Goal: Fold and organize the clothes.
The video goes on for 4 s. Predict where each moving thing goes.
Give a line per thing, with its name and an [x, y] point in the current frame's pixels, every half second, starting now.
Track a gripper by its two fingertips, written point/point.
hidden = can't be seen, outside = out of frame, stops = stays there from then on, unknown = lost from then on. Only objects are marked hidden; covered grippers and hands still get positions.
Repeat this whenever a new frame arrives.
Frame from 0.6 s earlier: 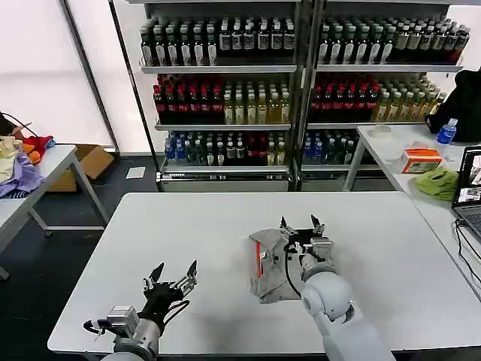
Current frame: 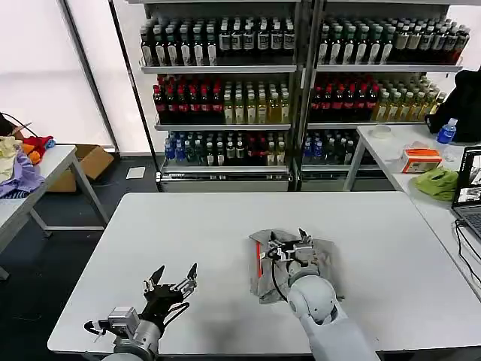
robot's left gripper: [169, 265]/[196, 263] [168, 265]/[196, 264] [169, 266]/[197, 264] [171, 267]/[199, 266] [169, 264]/[197, 263] [167, 264]/[195, 262] [155, 254]/[184, 251] [148, 248]/[177, 245] [148, 245]/[176, 242]
robot's right gripper: [272, 230]/[296, 227] [270, 237]/[293, 233] [278, 226]/[303, 221] [281, 239]/[306, 234] [282, 246]/[307, 242] [288, 236]/[313, 232] [316, 227]/[345, 224] [327, 225]/[357, 222] [332, 224]/[362, 221]

